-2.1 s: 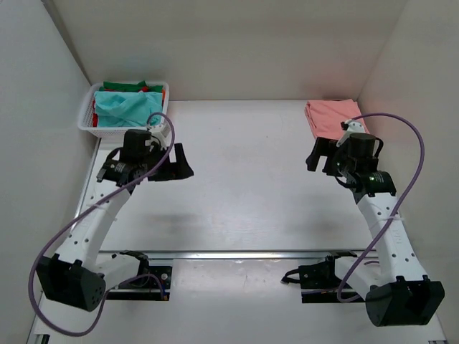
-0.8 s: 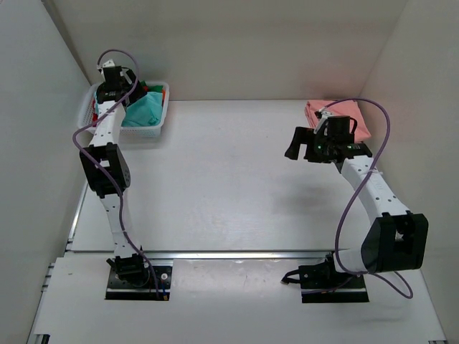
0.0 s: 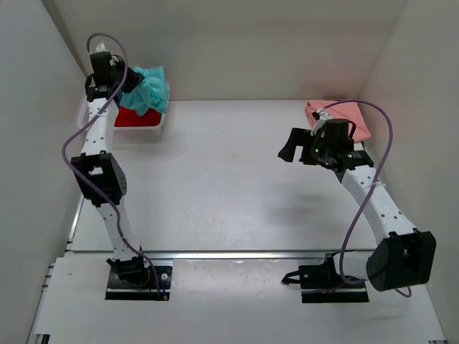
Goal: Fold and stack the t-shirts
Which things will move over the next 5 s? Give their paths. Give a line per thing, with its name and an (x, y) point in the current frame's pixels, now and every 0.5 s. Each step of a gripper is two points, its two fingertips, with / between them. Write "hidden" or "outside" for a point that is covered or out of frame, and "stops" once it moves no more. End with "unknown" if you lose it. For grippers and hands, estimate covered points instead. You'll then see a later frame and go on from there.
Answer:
teal t-shirt: (143, 90) (186, 130) (216, 176) (217, 178) (220, 178) (223, 174) (278, 171) (277, 176) (278, 176) (276, 172) (253, 154)
robot's left gripper: (141, 76)/(141, 76) (177, 108)/(186, 104) (168, 173)/(183, 167) (172, 201)/(187, 195) (178, 197)/(178, 197) (155, 140)/(155, 140) (190, 189)/(192, 189) (243, 195)/(252, 194) (257, 196)/(267, 192) (240, 170)/(240, 170) (188, 133)/(188, 133)
robot's right gripper: (279, 154)/(302, 157) (281, 162)/(304, 164) (256, 182)/(278, 182) (270, 172)/(293, 176) (270, 169)/(275, 170) (289, 134)/(290, 134) (305, 133)/(307, 133) (302, 156)/(304, 156) (308, 155)/(309, 155) (323, 143)/(325, 144) (354, 122)/(356, 122)

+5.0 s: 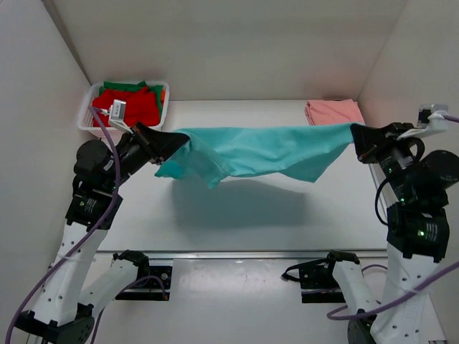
teal t-shirt: (252, 153) (254, 168) (236, 173) (234, 168) (234, 168) (234, 152) (235, 113) (235, 125) (235, 185) (244, 139) (237, 112)
robot's left gripper: (188, 133)/(188, 133) (176, 122)/(176, 122) (191, 129)/(200, 118) (181, 186)/(194, 179) (168, 224)/(183, 215) (183, 211)/(183, 211) (182, 59)/(182, 59) (182, 169)/(182, 169) (182, 196)/(182, 196) (189, 98)/(189, 98) (177, 123)/(177, 123)
robot's right gripper: (354, 122)/(356, 122) (346, 114)/(348, 114) (295, 107)/(307, 111) (305, 160)/(321, 165) (297, 200)/(315, 205) (298, 195)/(300, 195) (322, 78)/(324, 78) (304, 167)/(306, 167) (302, 209)/(304, 210) (301, 106)/(303, 106) (309, 115)/(311, 116)

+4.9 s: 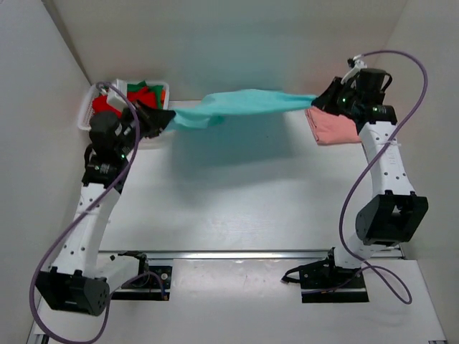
teal t-shirt: (237, 108) (240, 135) (243, 163) (241, 142) (240, 127) (238, 178) (235, 142) (237, 109) (236, 141) (236, 151) (236, 155)
robot's left gripper: (174, 111)/(174, 111) (183, 193)/(183, 193) (184, 199)/(184, 199) (176, 90)/(176, 90) (178, 148)/(178, 148) (182, 206)/(182, 206) (188, 121)/(188, 121) (178, 102)/(178, 102) (187, 183)/(187, 183) (185, 188)/(185, 188) (182, 177)/(182, 177)
robot's right gripper: (312, 103)/(314, 104) (303, 185)/(305, 185) (309, 197)/(310, 198) (315, 108)/(317, 108) (311, 153)/(312, 154) (307, 204)/(309, 205) (304, 139)/(305, 140) (315, 101)/(316, 102) (298, 171)/(299, 172) (301, 191)/(302, 192) (303, 176)/(304, 177)

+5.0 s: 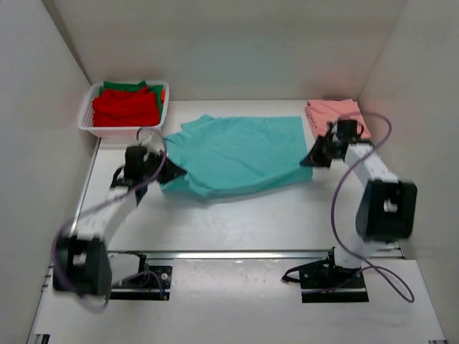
teal t-shirt: (236, 156) (231, 115) (236, 153) (253, 174) (233, 127) (235, 155) (237, 155) (240, 153) (239, 146) (239, 145) (237, 154)
robot's left gripper: (185, 170)/(185, 170) (174, 102)/(174, 102) (179, 174)/(179, 174) (193, 131)/(193, 131) (180, 141)/(180, 141) (185, 197)/(185, 197) (181, 193)/(181, 193) (184, 166)/(184, 166) (184, 149)/(188, 147) (187, 162)/(193, 158) (189, 181)/(195, 177)
robot's right gripper: (301, 163)/(302, 164) (311, 109)/(312, 110) (302, 169)/(304, 170) (297, 120)/(298, 120) (311, 132)/(313, 133) (294, 191)/(296, 191) (308, 199)/(309, 200) (309, 191)/(310, 192) (307, 161)/(310, 163) (300, 162)/(307, 166) (293, 179)/(301, 183)

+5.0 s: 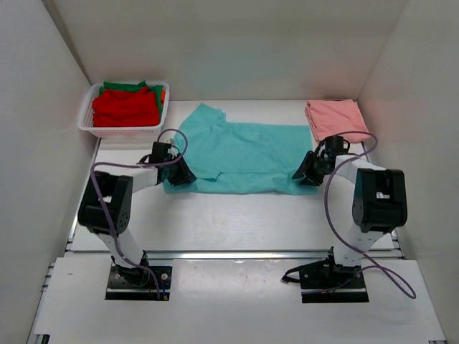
teal t-shirt: (237, 155) (236, 177) (235, 192) (235, 192) (235, 192) (235, 192) (235, 193) (235, 193) (235, 193) (236, 201) (236, 205)
robot's left gripper: (189, 181)/(195, 178) (178, 217)/(182, 215) (183, 176)/(191, 172) (185, 133)/(199, 128) (194, 134)/(195, 134) (190, 139)/(202, 137) (196, 142)/(196, 142) (196, 141)/(196, 141) (193, 150)/(193, 150) (184, 173)/(184, 173) (182, 182)/(182, 182)
robot's right gripper: (293, 179)/(301, 183) (298, 212)/(310, 218) (305, 169)/(321, 177) (303, 149)/(320, 157) (301, 154)/(319, 161) (296, 151)/(311, 158) (299, 156)/(301, 157) (299, 156)/(300, 156) (300, 163)/(302, 163) (308, 173)/(310, 173) (313, 185)/(314, 186)

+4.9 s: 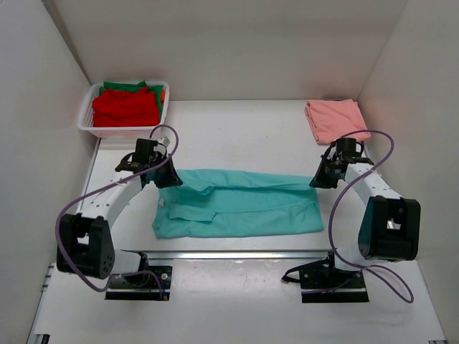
teal t-shirt: (236, 204) (236, 206) (237, 208) (237, 208) (239, 206) (251, 179) (231, 174) (224, 175) (224, 175) (224, 175) (224, 179)
robot's left gripper: (182, 182)/(182, 182) (184, 194)/(184, 194) (180, 200)/(180, 200) (183, 202)/(191, 200) (192, 204)/(196, 203) (220, 141)/(223, 141) (213, 132)/(214, 131) (219, 117)/(222, 117) (205, 197)/(211, 197) (196, 226)/(205, 225) (205, 235)/(205, 235)
robot's right gripper: (312, 184)/(313, 185) (313, 190)/(315, 190) (307, 186)/(330, 197) (298, 181)/(308, 184) (290, 193)/(299, 196) (266, 199)/(282, 205) (228, 200)/(249, 206) (212, 205)/(233, 203) (249, 204)/(260, 203) (257, 227)/(269, 229) (254, 235)/(255, 235)

